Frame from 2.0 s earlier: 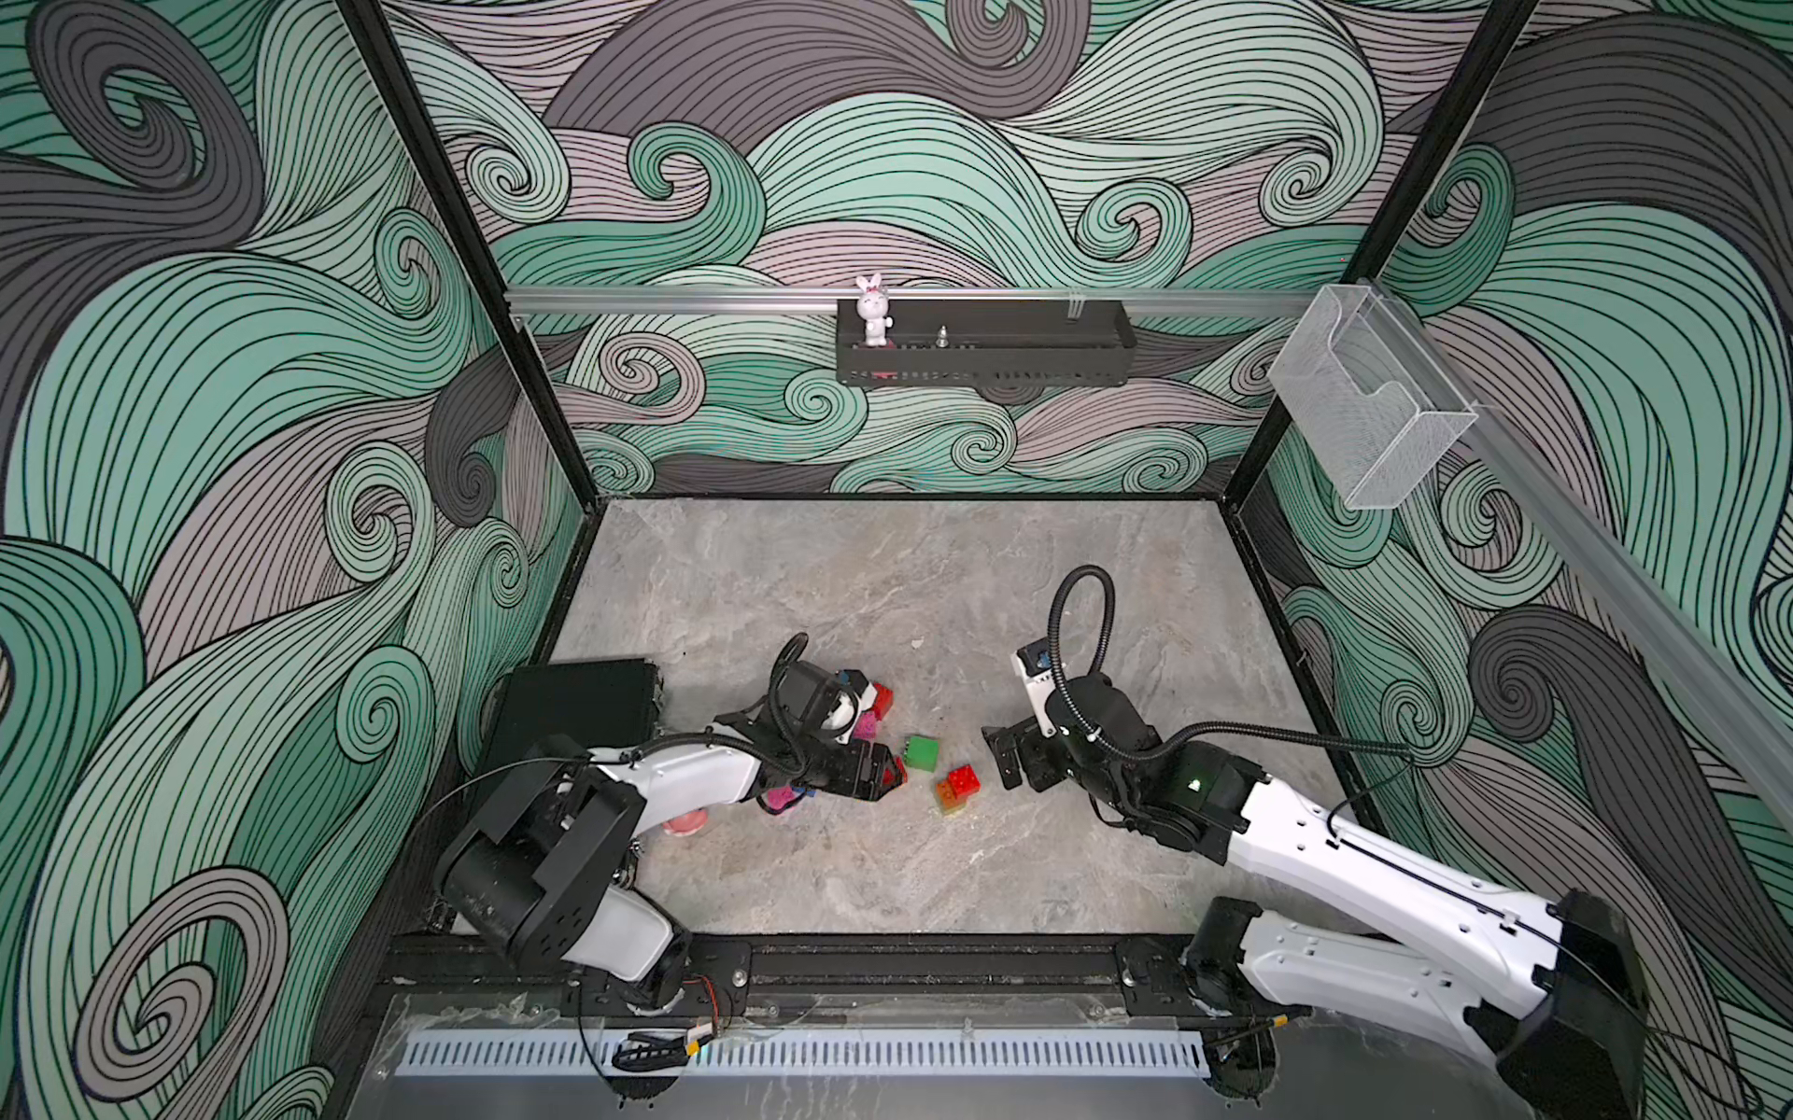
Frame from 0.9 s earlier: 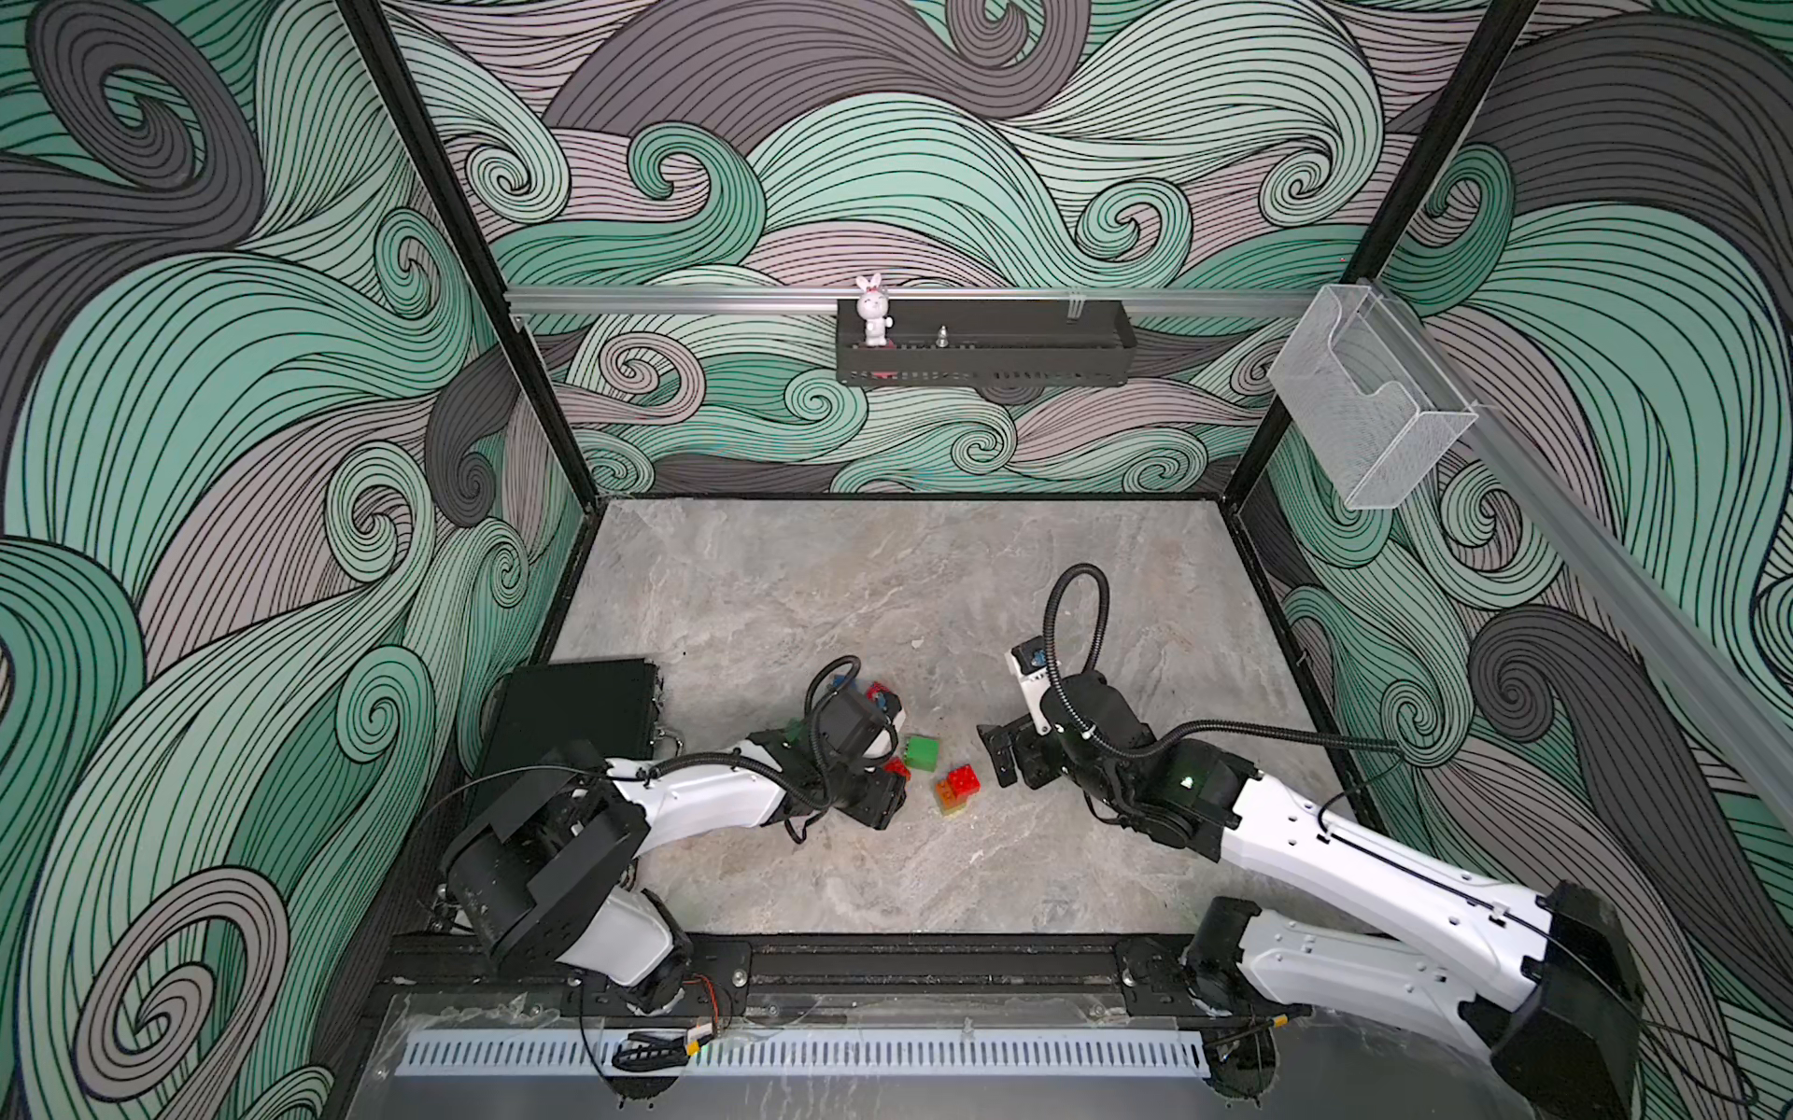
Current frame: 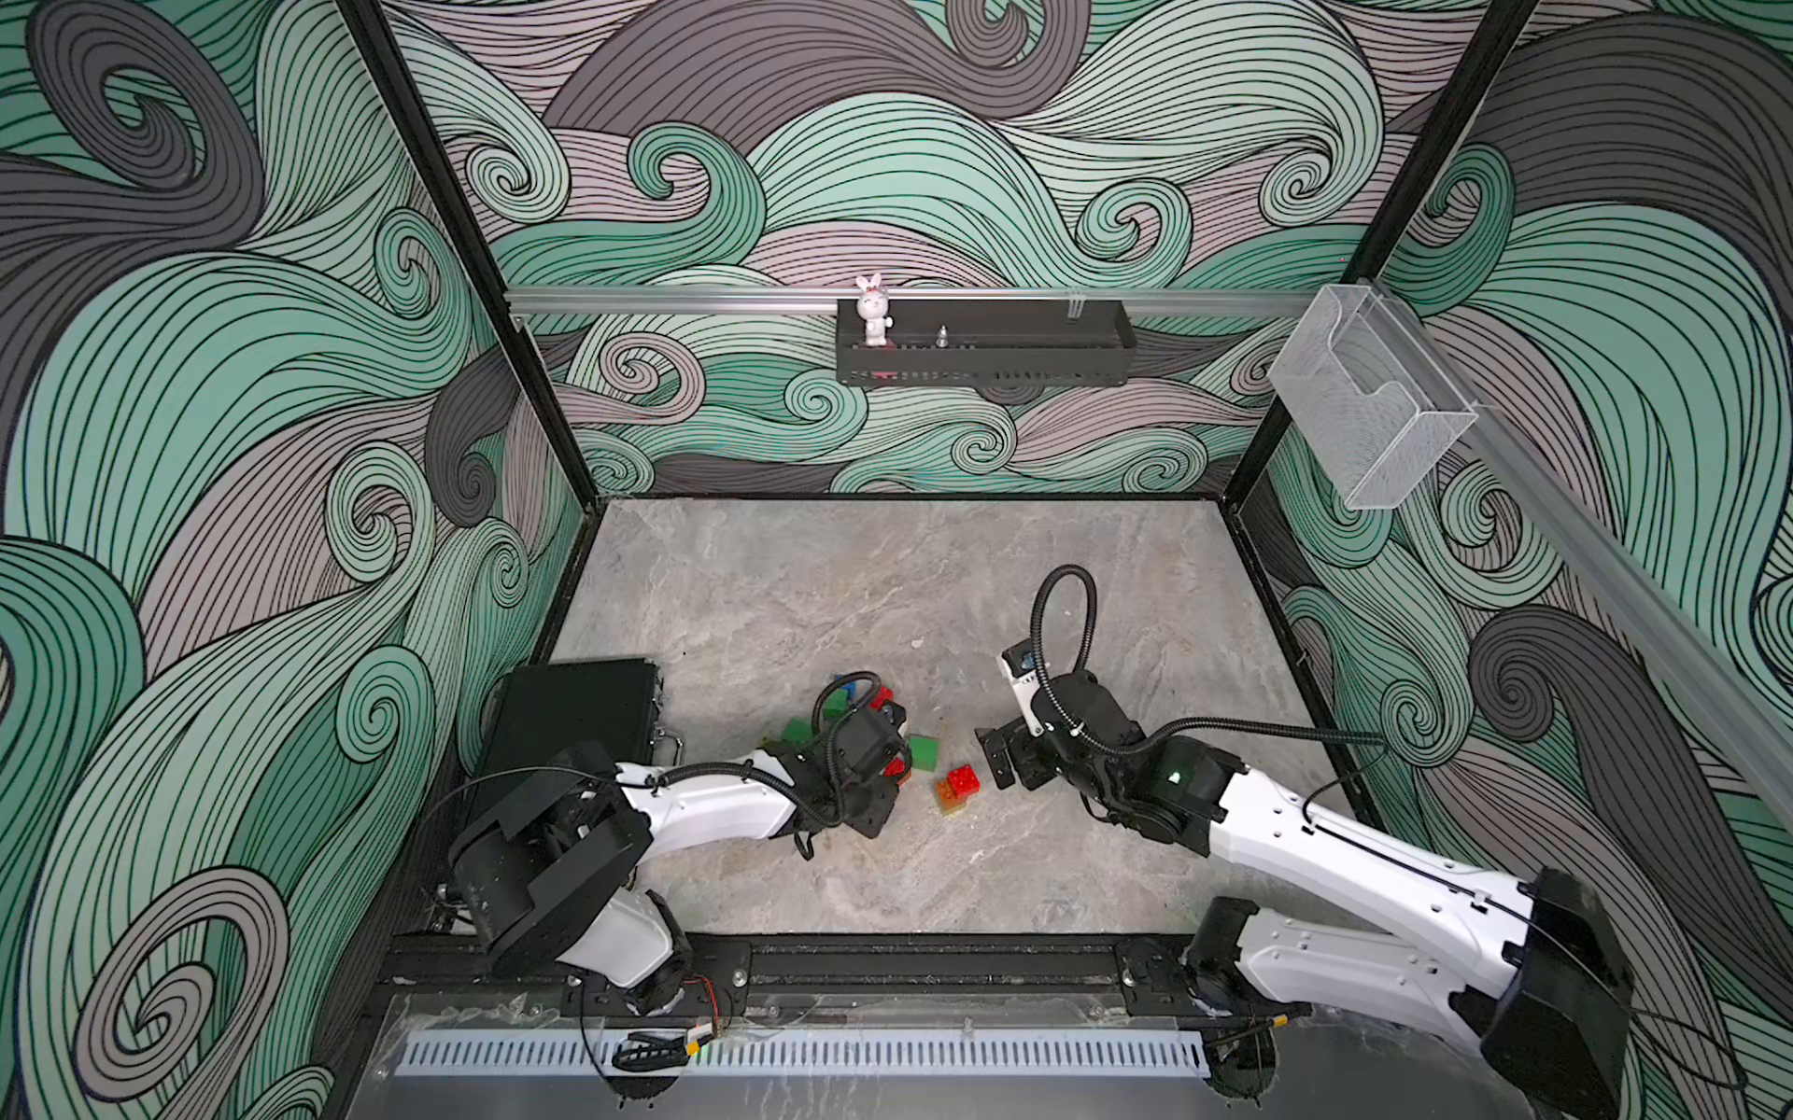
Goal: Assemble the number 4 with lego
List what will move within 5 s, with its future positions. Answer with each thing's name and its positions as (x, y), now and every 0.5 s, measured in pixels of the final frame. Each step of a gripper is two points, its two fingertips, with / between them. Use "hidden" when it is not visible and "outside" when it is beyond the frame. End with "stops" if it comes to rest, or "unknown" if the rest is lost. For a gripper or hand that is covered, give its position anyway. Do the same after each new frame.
long red brick: (888, 773) (894, 773) (905, 777) (931, 801) (938, 802) stops
robot's left gripper: (864, 788)/(889, 803) (871, 789)/(891, 801) (879, 784)/(896, 801) (897, 811)/(909, 834) (900, 799)/(911, 822) (908, 792)/(919, 815) stops
robot's right gripper: (979, 732)/(1043, 696) (982, 738)/(1046, 705) (1004, 769)/(1059, 758) (989, 780)/(1011, 776) (971, 788)/(976, 787) (961, 784)/(962, 784) stops

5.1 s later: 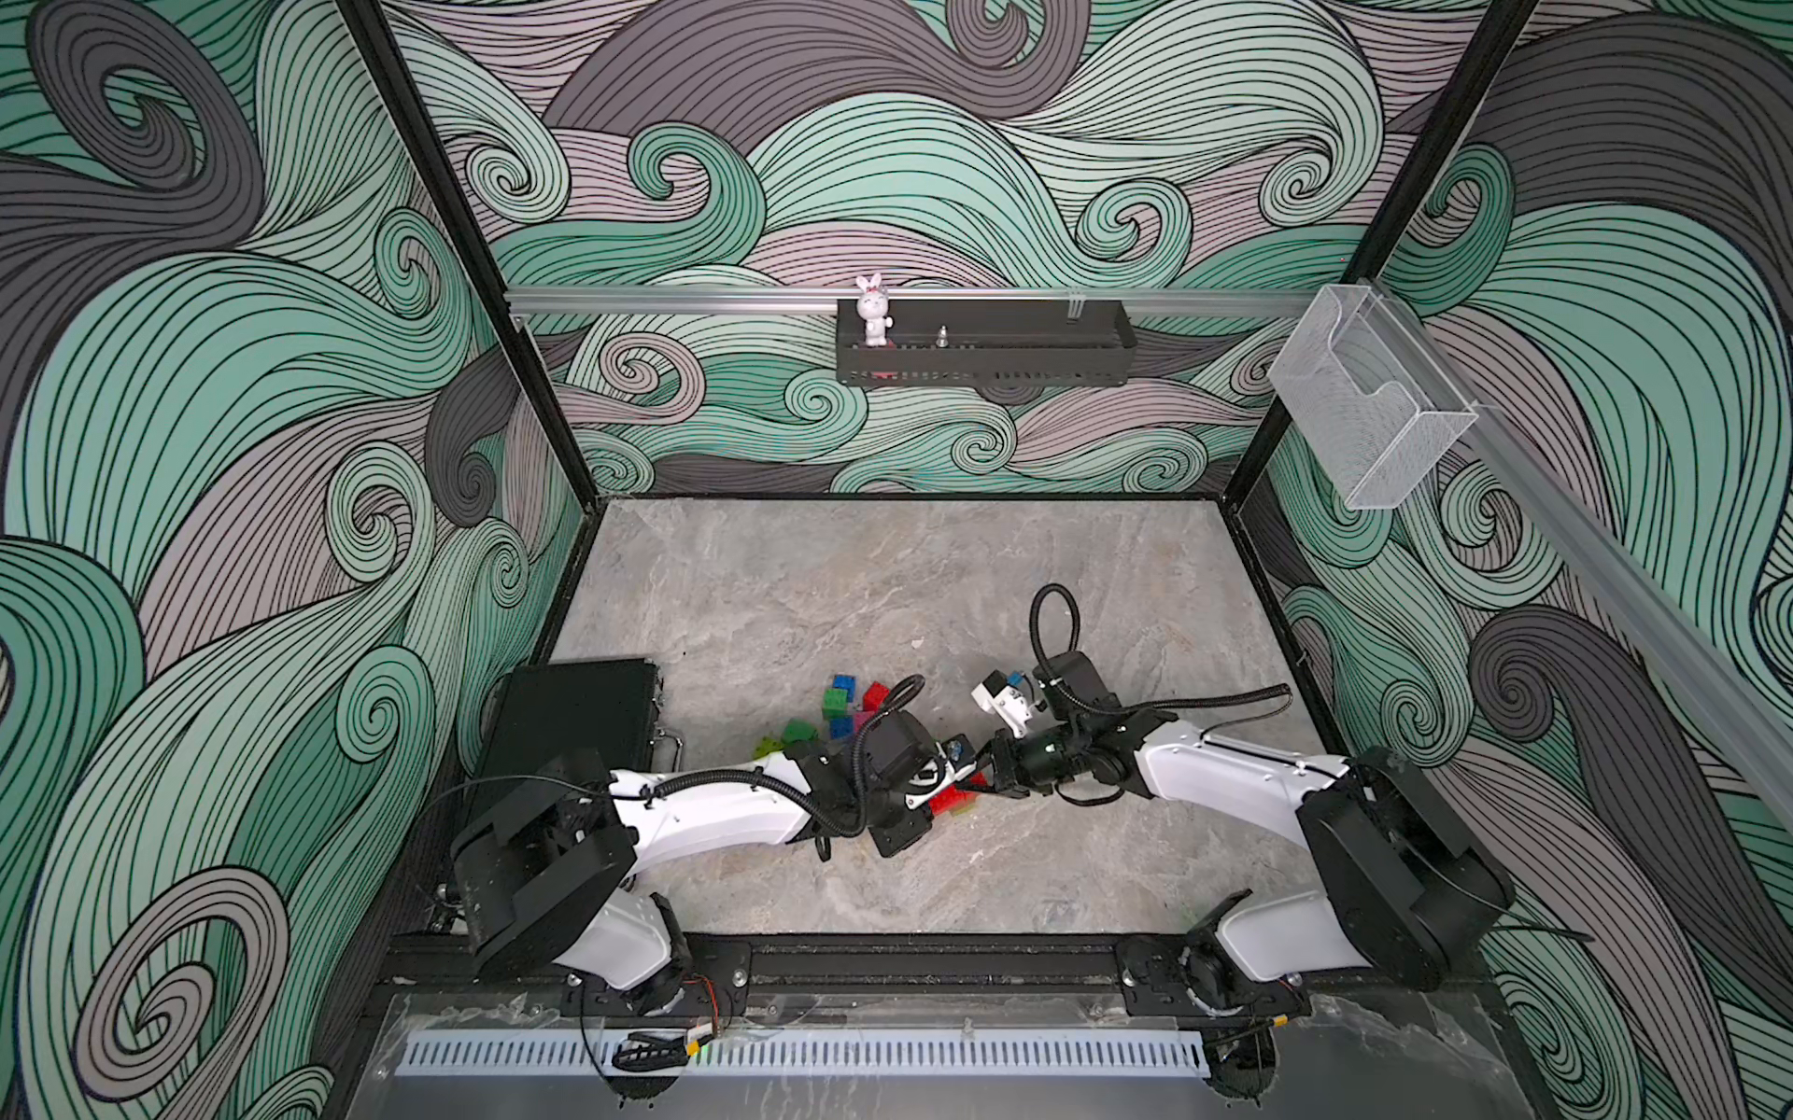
long red brick: (950, 798) (950, 798) (950, 795) (950, 794) (950, 792) (951, 789) (959, 780) (972, 771) (984, 764) stops
small red brick: (972, 781) (975, 781) (978, 781) (978, 781) (978, 781) (979, 778) (984, 776) (995, 774) (1006, 772) stops
orange-yellow brick: (961, 801) (964, 798) (964, 798) (964, 798) (964, 798) (965, 796) (973, 790) (984, 784) stops
robot's left gripper: (914, 797)/(926, 820) (917, 796)/(929, 819) (918, 795)/(929, 817) (919, 793)/(931, 815) (907, 760)/(936, 811) (899, 764)/(934, 828) (884, 743)/(922, 797) (862, 717)/(911, 770) (754, 664)/(827, 675) (686, 697)/(759, 676) (678, 729)/(749, 700)
robot's right gripper: (955, 784)/(956, 784) (952, 790)/(953, 790) (953, 789)/(955, 789) (956, 788)/(957, 788) (956, 788)/(957, 788) (956, 786)/(957, 786) (959, 771)/(964, 773) (961, 751)/(982, 757) (955, 751)/(983, 735) (909, 787)/(928, 744) (872, 731)/(899, 698)

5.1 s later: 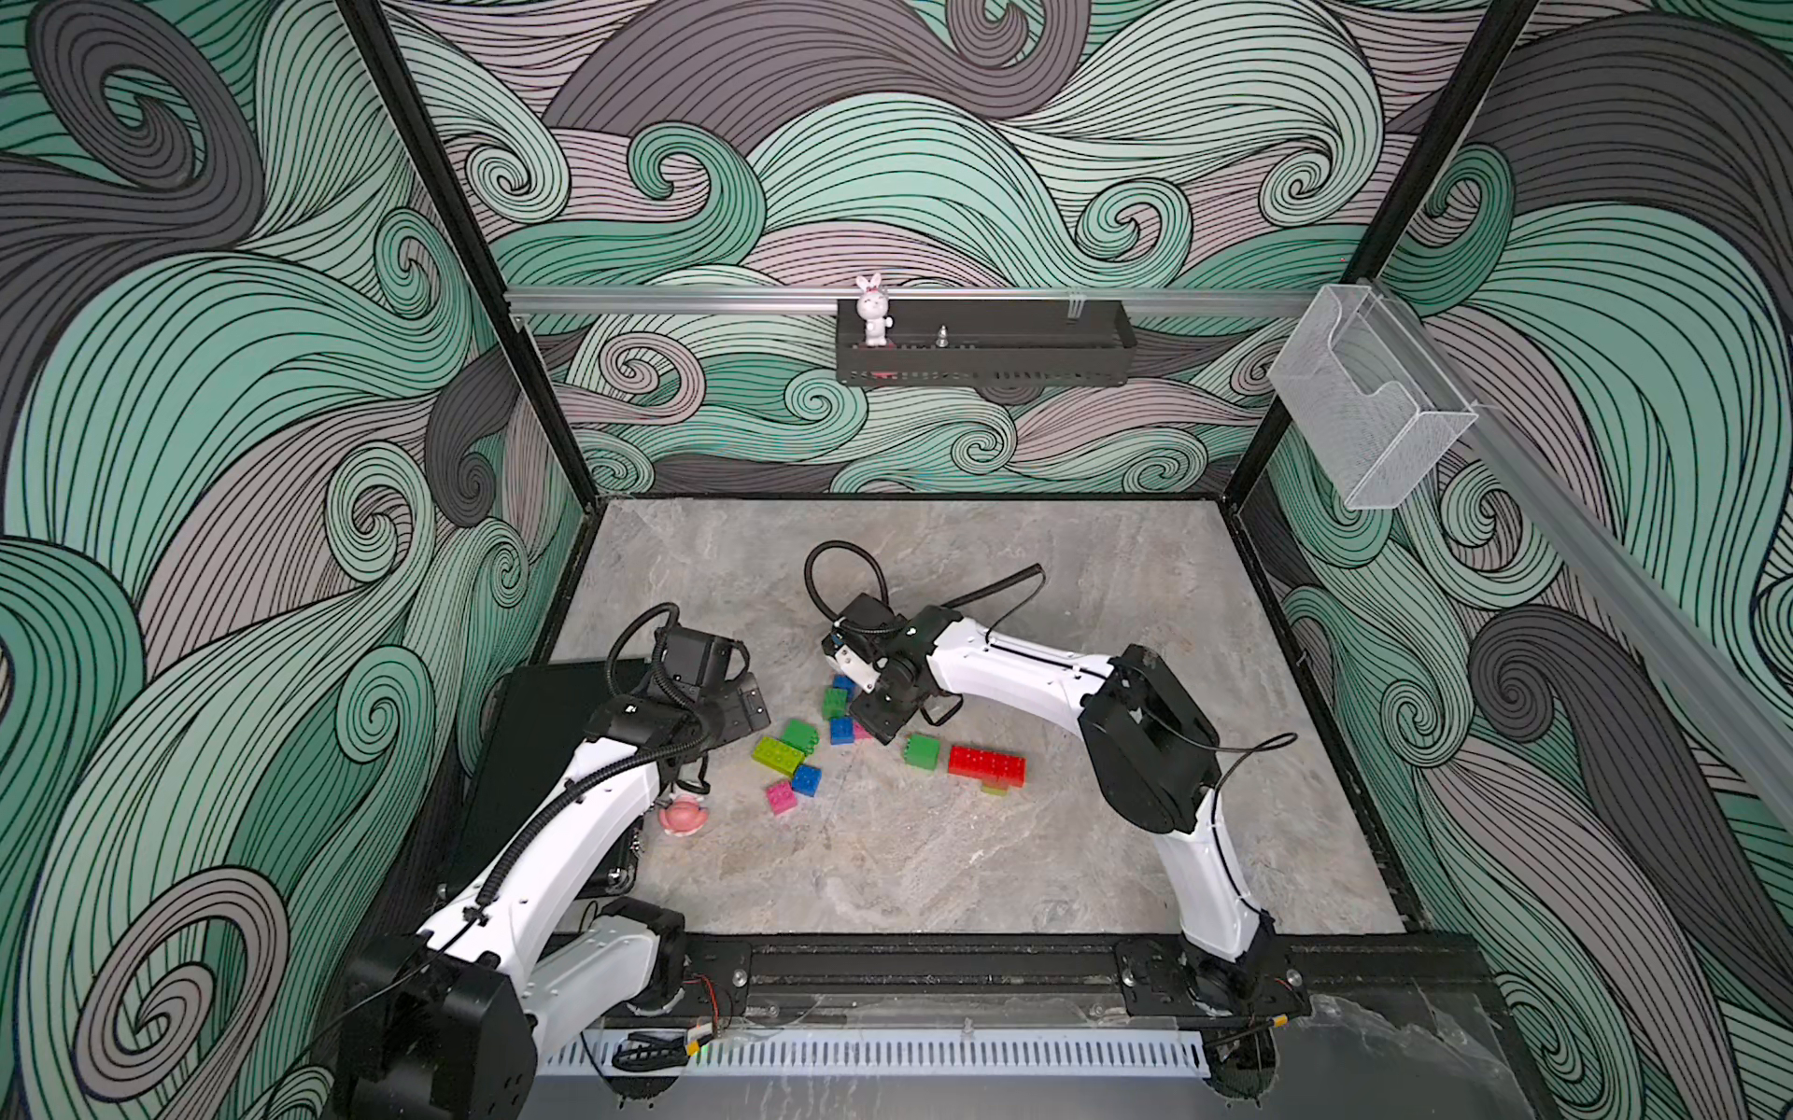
robot's left gripper: (680, 731)/(750, 702) (688, 736)/(757, 707) (692, 739)/(761, 711) (698, 743)/(767, 716) (703, 742)/(771, 716) (729, 743)/(796, 722) (832, 722)/(899, 724) (835, 734)/(902, 739) (821, 734)/(890, 739) stops
robot's right gripper: (870, 728)/(896, 699) (862, 711)/(893, 684) (859, 704)/(894, 680) (882, 700)/(919, 683) (883, 686)/(912, 675) (908, 672)/(928, 664) (1031, 746)/(1055, 744) (1015, 767)/(1039, 766) (995, 759)/(1019, 758) stops

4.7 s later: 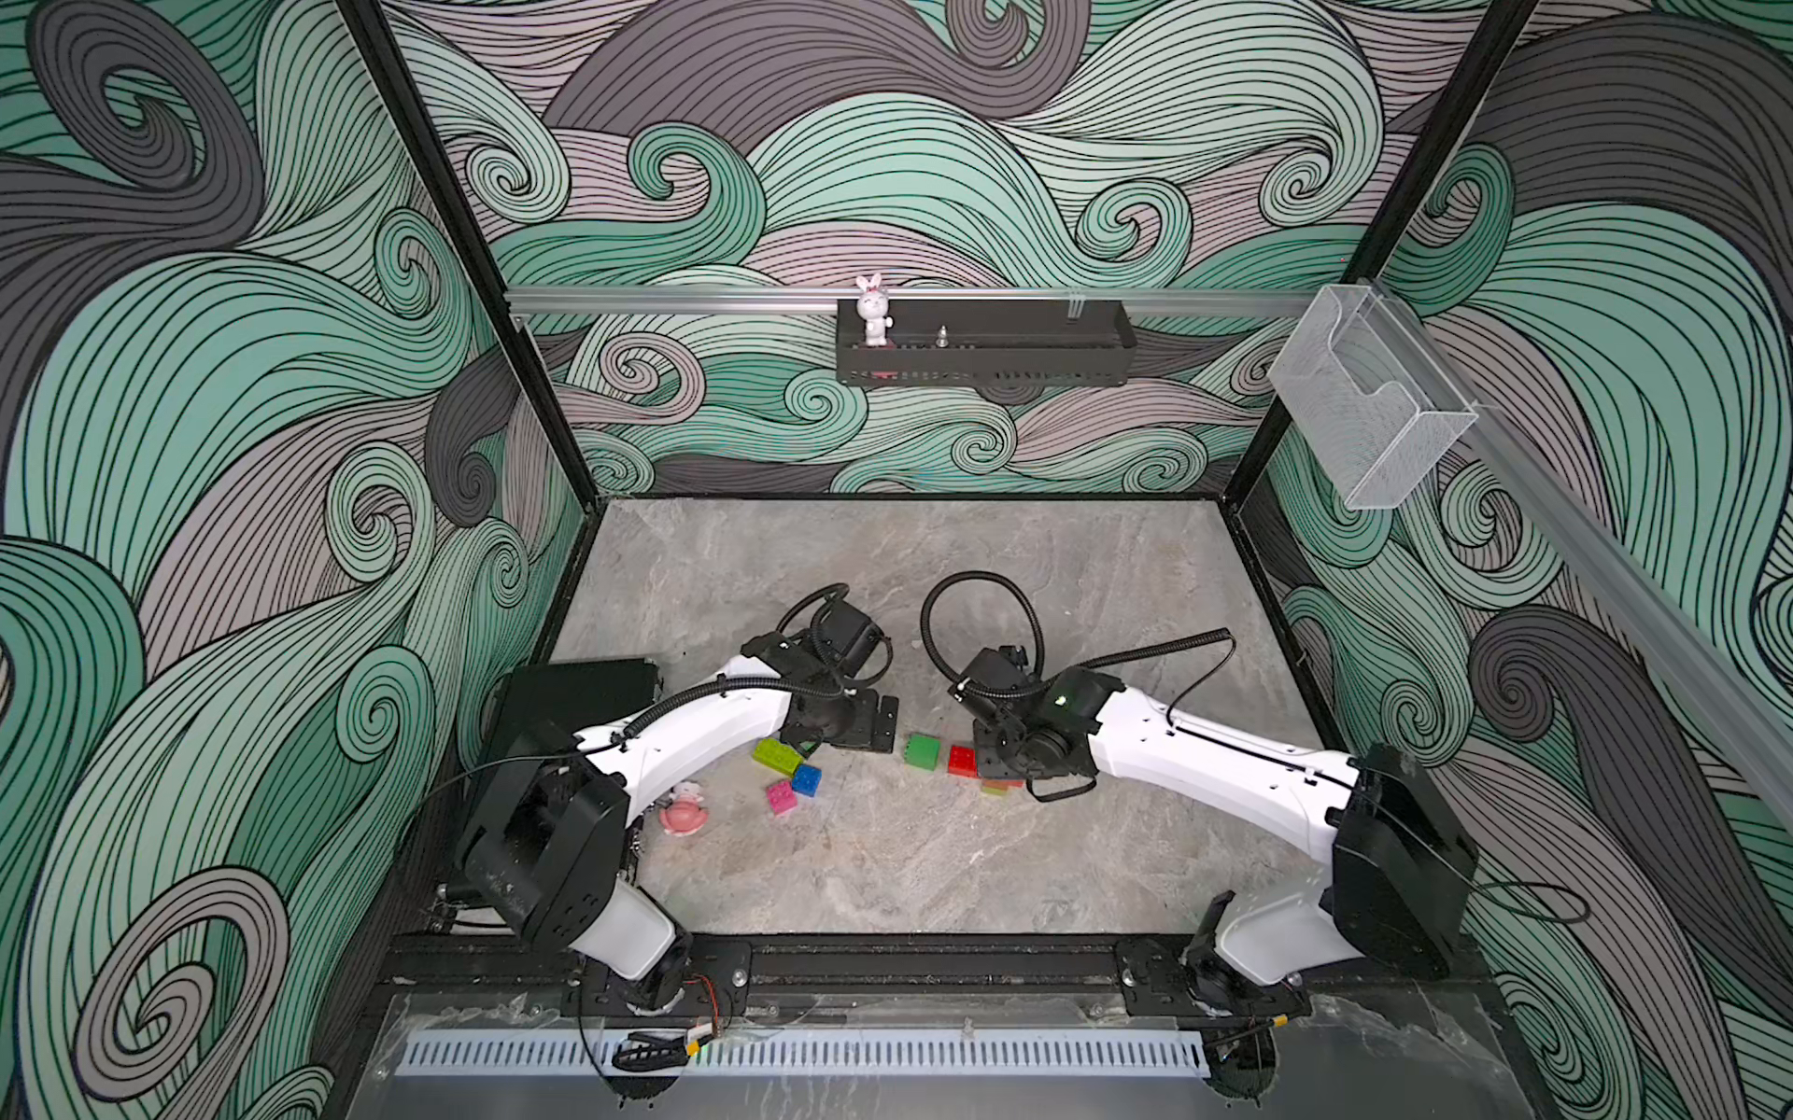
long red brick: (986, 762) (984, 765) (982, 768) (981, 770) (983, 771) (984, 774) (986, 776) (986, 773) (973, 739) (967, 728) (963, 725)
orange-yellow brick: (995, 781) (995, 782) (995, 783) (995, 784) (995, 785) (996, 788) (997, 790) (997, 787) (986, 753) (980, 742) (976, 739)
robot's left gripper: (820, 732)/(889, 737) (819, 733)/(888, 739) (817, 735)/(886, 741) (815, 734)/(884, 740) (814, 734)/(883, 741) (814, 734)/(883, 741) (816, 737)/(885, 743) (806, 733)/(874, 738) (775, 719)/(846, 718) stops
robot's right gripper: (991, 755)/(1014, 754) (992, 754)/(1015, 753) (992, 757)/(1014, 753) (989, 759)/(1012, 755) (990, 760)/(1013, 756) (994, 765)/(1018, 762) (996, 770)/(1020, 767) (994, 767)/(1018, 763) (981, 725)/(1004, 723) (962, 707)/(985, 704) (957, 710)/(996, 707)

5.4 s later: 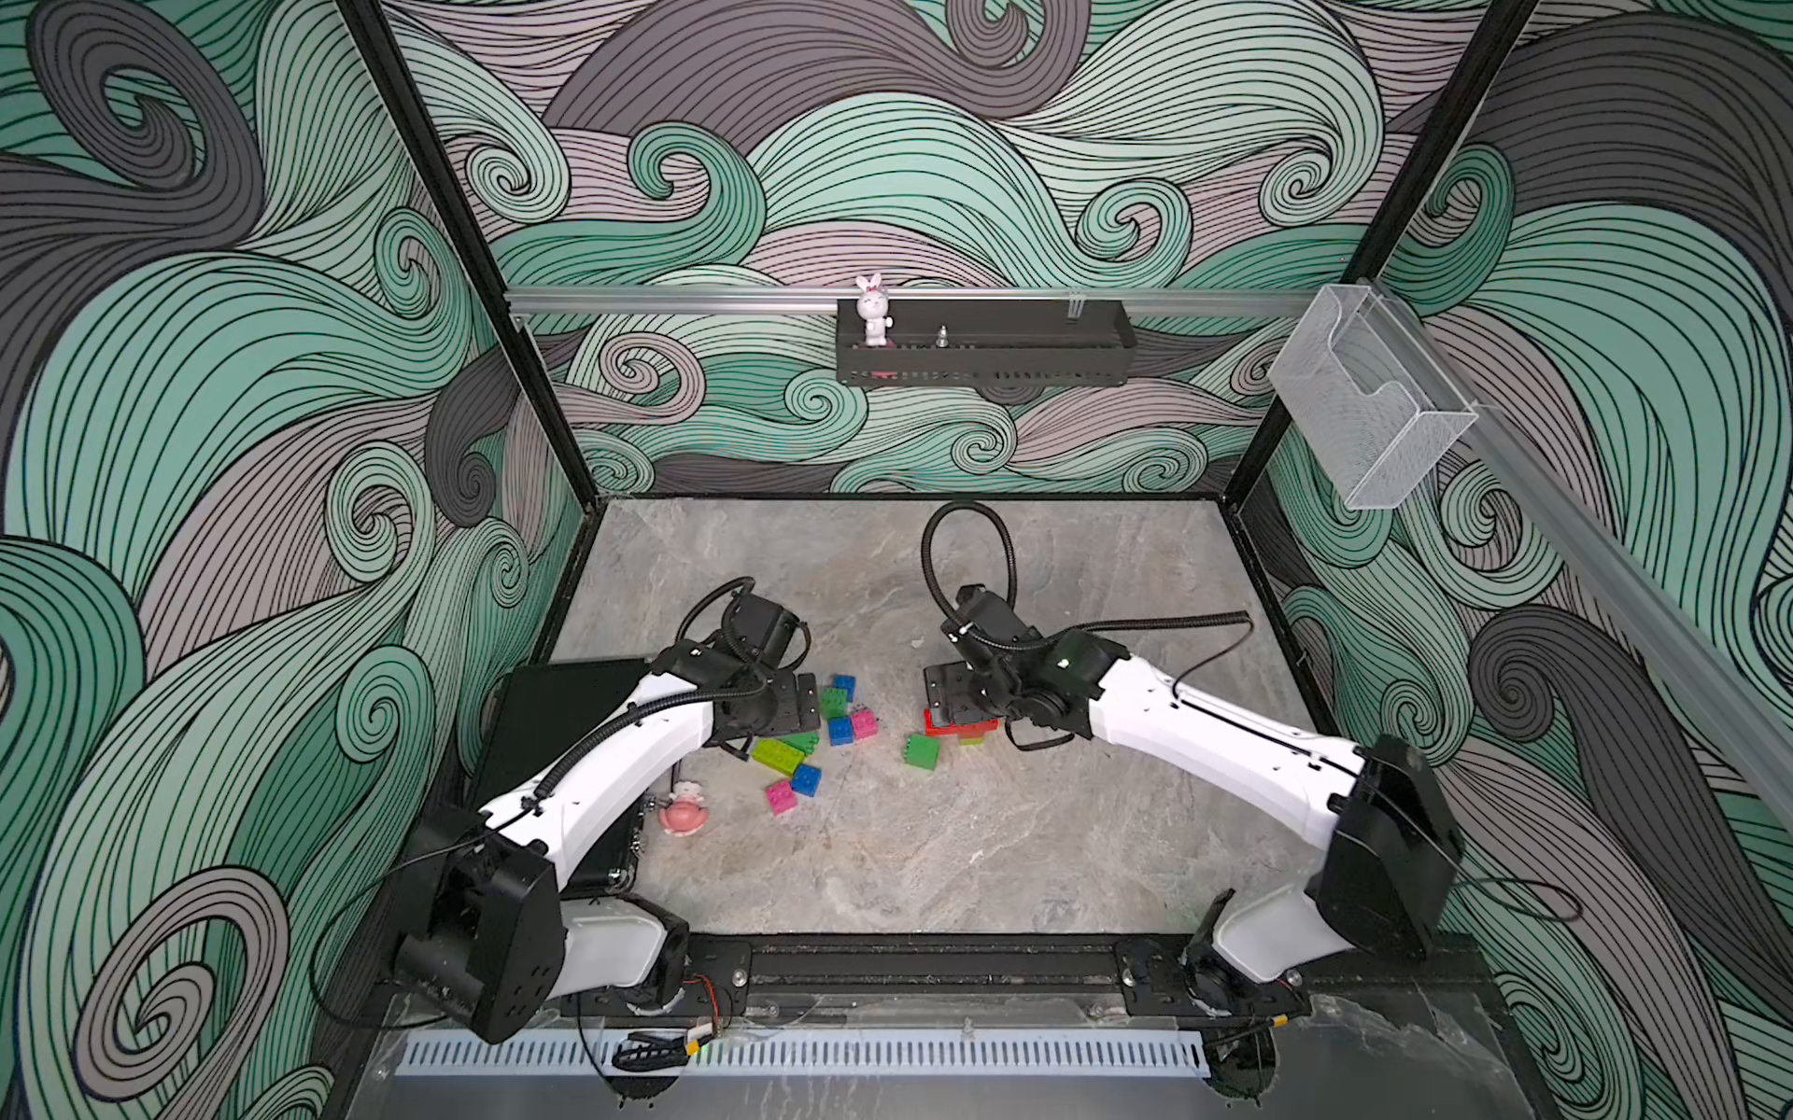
small pink brick: (779, 795) (779, 799) (779, 802) hidden hidden hidden hidden (880, 812) hidden hidden hidden
robot's left gripper: (734, 724)/(806, 711) (648, 757)/(720, 722) (611, 781)/(677, 729) (612, 792)/(673, 734) (609, 793)/(668, 732) (615, 795)/(673, 734) (639, 790)/(696, 731) (717, 778)/(778, 736) (699, 766)/(762, 726) stops
robot's right gripper: (928, 695)/(992, 682) (838, 824)/(861, 779) (793, 837)/(806, 794) (791, 850)/(807, 812) (771, 808)/(793, 774) (771, 804)/(792, 776) (842, 825)/(859, 793) (893, 853)/(916, 807) (866, 828)/(898, 790) stops

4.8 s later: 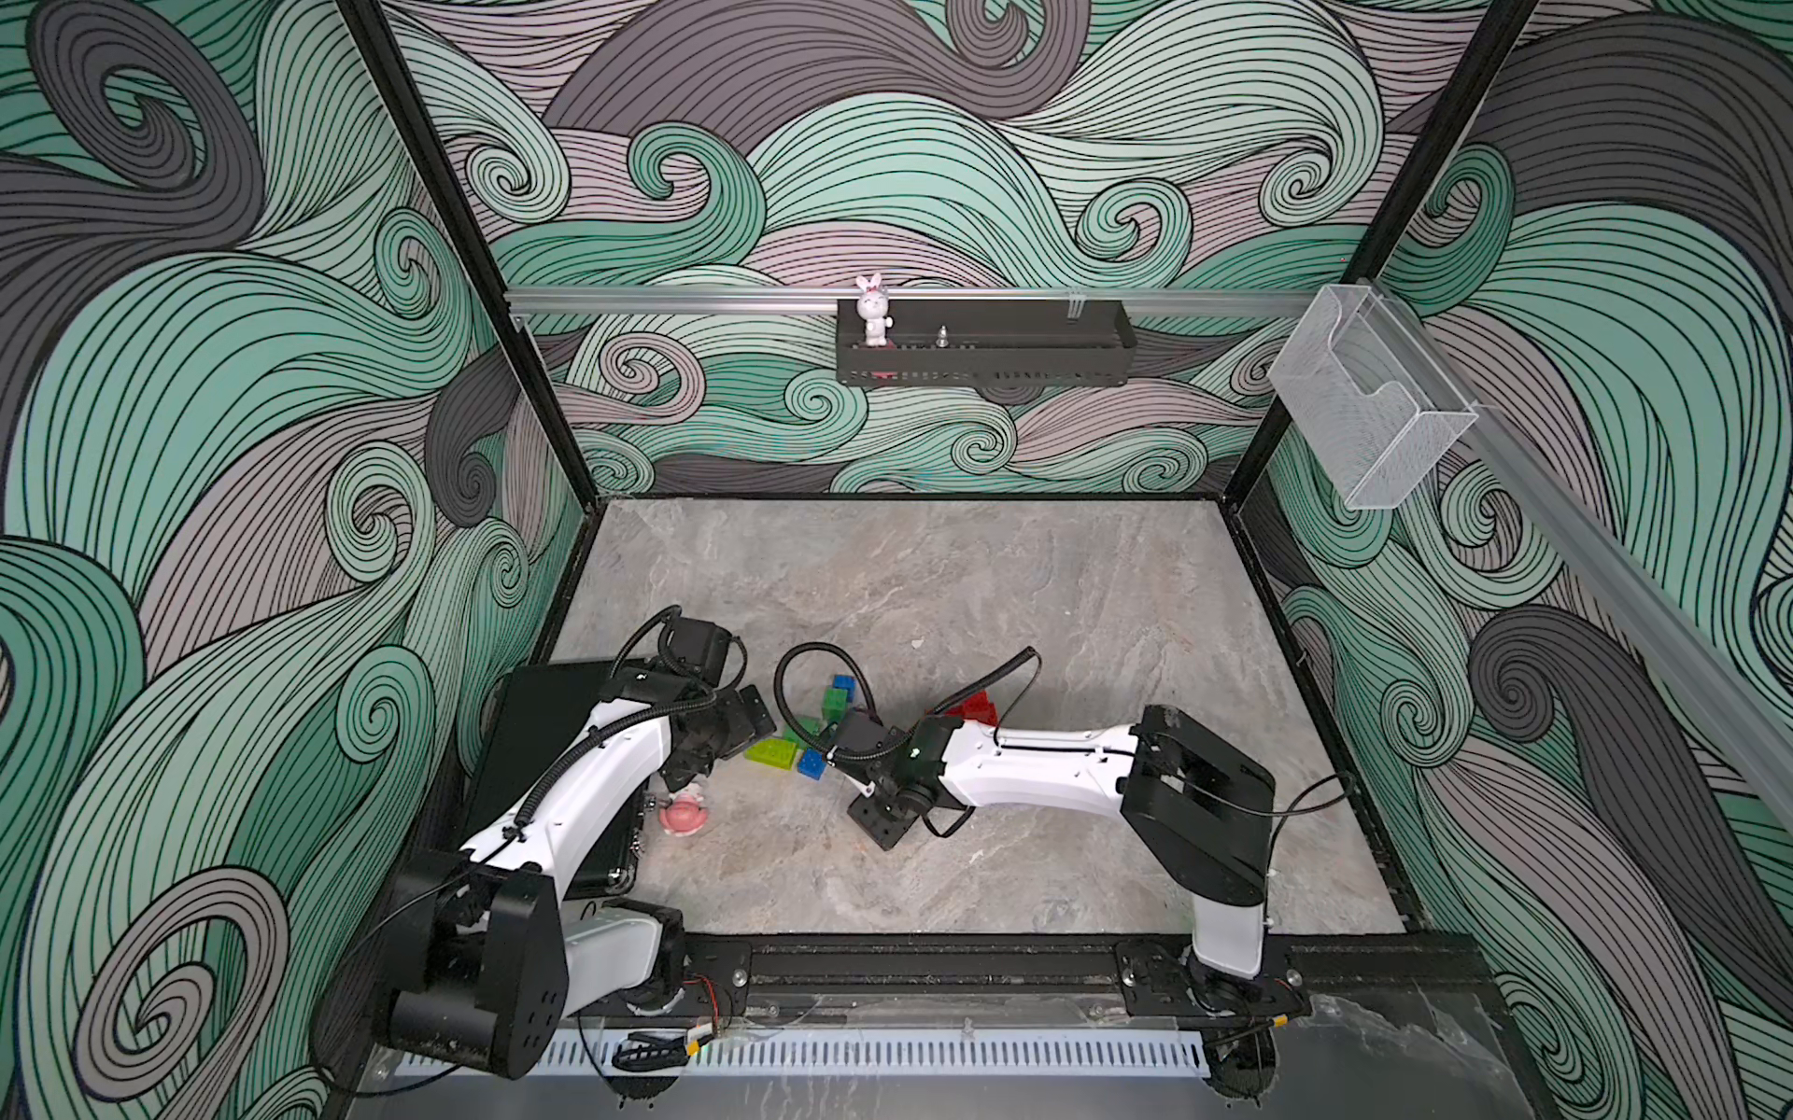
robot's left gripper: (698, 767)/(762, 728) (699, 767)/(763, 729) (705, 769)/(769, 731) (774, 734)/(842, 717) (831, 732)/(897, 722) (837, 735)/(902, 725) (837, 739)/(901, 729) (837, 740)/(901, 730) (839, 745)/(904, 735) (854, 730)/(918, 722) (862, 733)/(927, 729)
robot's right gripper: (868, 826)/(892, 798) (866, 824)/(889, 797) (870, 816)/(886, 798) (988, 687)/(1010, 682) (979, 706)/(1001, 701) stops

